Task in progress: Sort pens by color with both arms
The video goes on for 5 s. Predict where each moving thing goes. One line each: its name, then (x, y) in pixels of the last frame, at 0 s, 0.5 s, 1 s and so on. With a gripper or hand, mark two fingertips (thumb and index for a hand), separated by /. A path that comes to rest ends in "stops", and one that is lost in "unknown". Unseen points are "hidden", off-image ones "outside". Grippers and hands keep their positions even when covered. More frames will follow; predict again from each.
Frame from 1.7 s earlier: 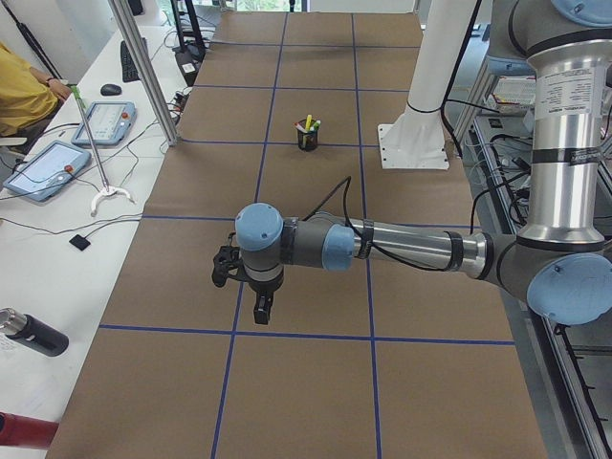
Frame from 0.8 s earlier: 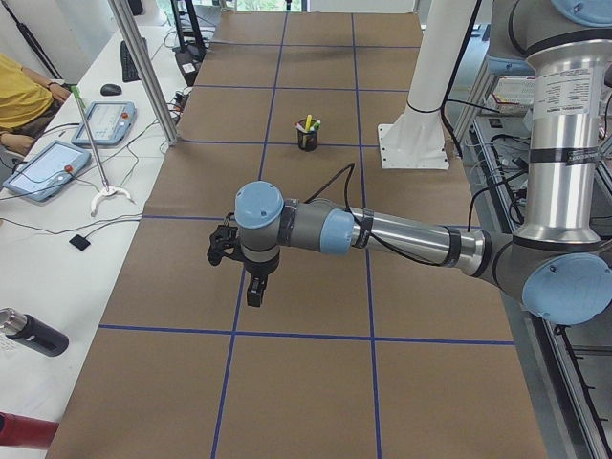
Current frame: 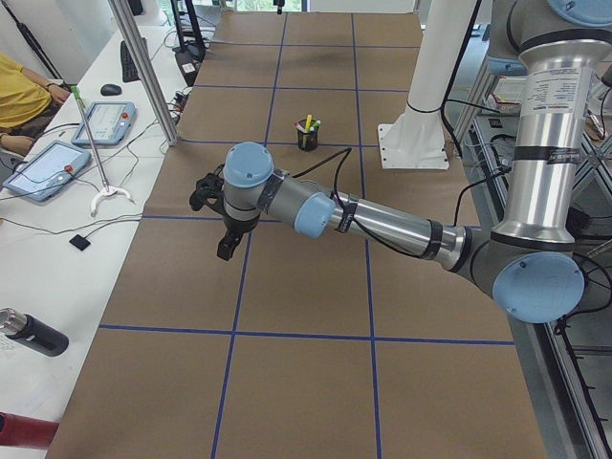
human hand on the right: (69, 93)/(65, 101) (68, 93)/(64, 102) (68, 94)/(64, 102) (68, 94)/(64, 102) (68, 93)/(64, 102) (68, 92)/(65, 100) (35, 56)/(29, 53) (17, 38)/(10, 29) stops
robot's left gripper: (228, 255)/(246, 227) (231, 227)/(246, 200) (241, 199)/(251, 173) (253, 181)/(259, 156) (254, 185)/(260, 160) (251, 192)/(258, 168) (249, 203)/(257, 179) stops
robot's right gripper: (280, 14)/(277, 6) (275, 27)/(271, 19) (275, 43)/(274, 36) (282, 63)/(284, 56) (294, 80)/(298, 69) (295, 104)/(303, 90) (298, 131)/(306, 114) (309, 138)/(313, 123) (310, 135)/(312, 125) (312, 134)/(312, 128) (312, 129)/(312, 125)

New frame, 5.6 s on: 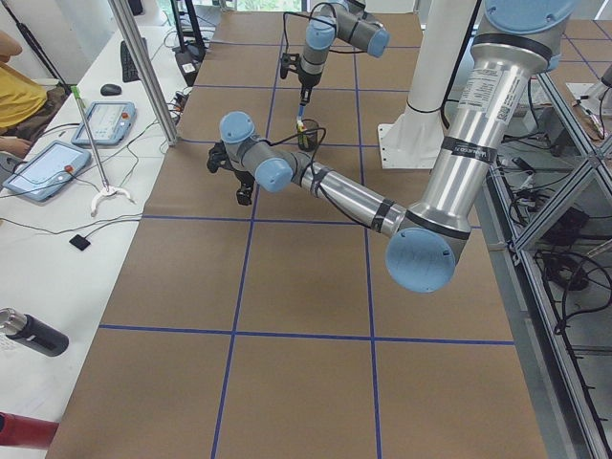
blue pen: (301, 111) (285, 95) (262, 90) (244, 95) (239, 101) (234, 106) hidden hidden hidden (247, 111) (247, 111)
human hand on the right: (18, 46)/(10, 36) (19, 47)/(10, 38) (20, 50)/(12, 41) (21, 52)/(12, 43) (20, 52)/(11, 43) (19, 53)/(11, 43) (21, 54)/(12, 45) stops
robot's left gripper: (249, 202)/(257, 179) (249, 201)/(257, 178) (249, 200)/(258, 177) (249, 200)/(258, 177) (249, 200)/(258, 176) (249, 199)/(258, 175) (248, 198)/(258, 174) (250, 182)/(256, 158) (271, 150)/(273, 127) (294, 131)/(292, 111) (303, 129)/(301, 112)
robot's right gripper: (303, 106)/(303, 102) (292, 81)/(292, 78) (267, 82)/(268, 79) (242, 93)/(243, 89) (234, 98)/(235, 95) (240, 104)/(241, 99) (241, 109)/(244, 98) (241, 109)/(244, 97) (252, 94)/(255, 82) (272, 71)/(272, 59) (281, 62)/(279, 50)

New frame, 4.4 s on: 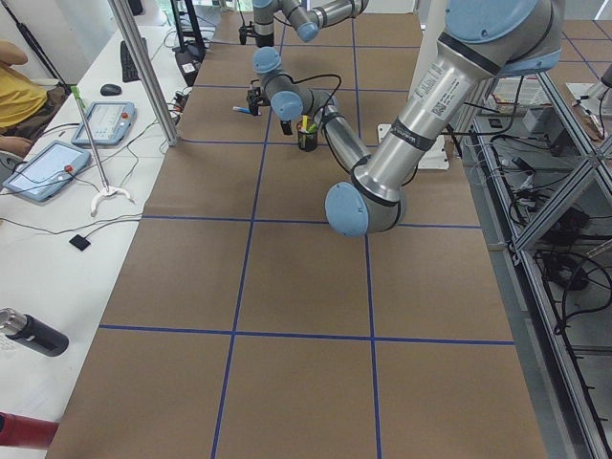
white marker with red cap: (303, 134) (303, 134) (303, 134) (303, 134) (303, 134) (303, 133) (301, 131) (296, 122) (288, 110) (276, 102) (251, 104)
robot's left gripper: (289, 135)/(287, 114) (303, 129)/(301, 112) (301, 129)/(300, 118) (300, 132)/(299, 124) (299, 132)/(299, 127) (300, 130)/(299, 126) (300, 128)/(300, 125) (299, 117)/(299, 113) (292, 106)/(292, 102) (274, 97)/(275, 93) (250, 103)/(250, 99)
robot's right gripper: (266, 76)/(267, 64) (281, 63)/(279, 50) stops

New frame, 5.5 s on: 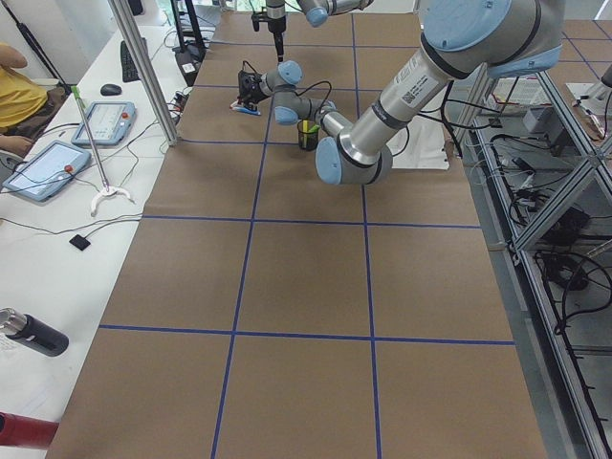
white marker with red cap: (237, 103) (239, 108) (241, 113) (242, 118) stops
human hand on the right: (23, 61)/(14, 53) outside outside outside outside outside outside (71, 86)/(70, 94) (74, 78)/(76, 86) (72, 82)/(73, 90) (72, 85)/(72, 92)
robot's left gripper: (240, 104)/(239, 100) (236, 108)/(236, 104) (237, 110)/(237, 106) (242, 112)/(240, 95) (248, 105)/(247, 86) (258, 99)/(259, 80) (270, 104)/(273, 86) (266, 123)/(275, 105) (256, 142)/(269, 124) (251, 150)/(265, 132) (250, 151)/(264, 133)
robot's right gripper: (281, 62)/(279, 51) (282, 61)/(279, 51) (282, 61)/(280, 50) (282, 61)/(280, 51) (281, 62)/(279, 51) (280, 62)/(278, 51) (279, 67)/(280, 56) (285, 82)/(289, 72) (294, 97)/(301, 87) (302, 115)/(310, 102) (308, 128)/(315, 116)

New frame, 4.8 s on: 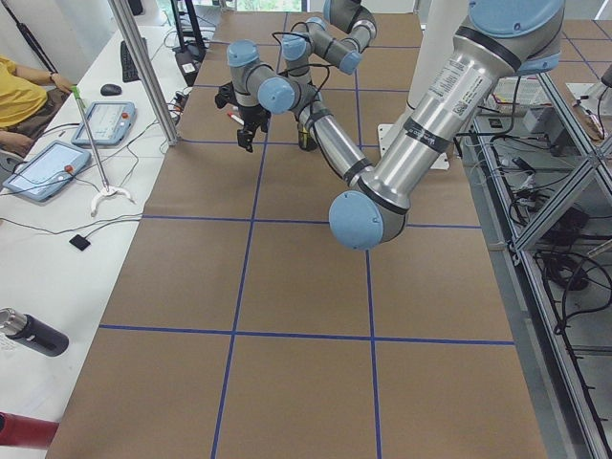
human hand on the left: (28, 136)/(34, 142) (30, 128)/(38, 134) (29, 123)/(36, 130) (26, 124)/(33, 131) (27, 129)/(35, 135) (29, 134)/(36, 139) stops
robot's right gripper: (305, 126)/(313, 112) (311, 128)/(315, 120) (315, 127)/(317, 120) (318, 128)/(320, 121) stops

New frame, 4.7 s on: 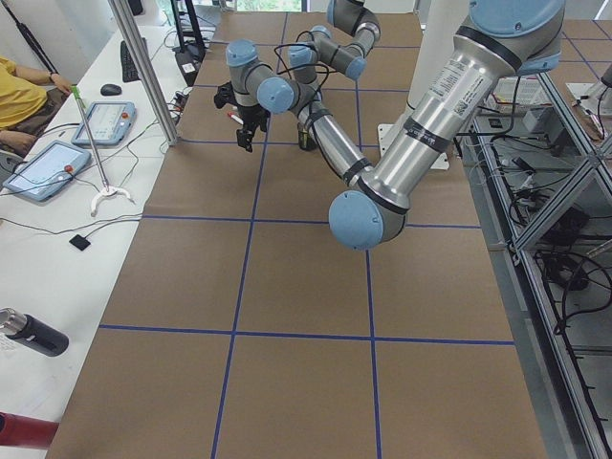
green highlighter: hidden hidden hidden hidden hidden (282, 78) hidden hidden hidden (228, 128) (228, 128)
robot's right gripper: (320, 129)/(321, 124) (320, 128)/(321, 125) (318, 121)/(319, 118) (321, 94)/(321, 91) (300, 76)/(301, 74) (269, 83)/(270, 80) (241, 103)/(242, 100) (232, 115)/(234, 112) (237, 124)/(238, 121) (238, 127)/(240, 121) (237, 126)/(244, 113)

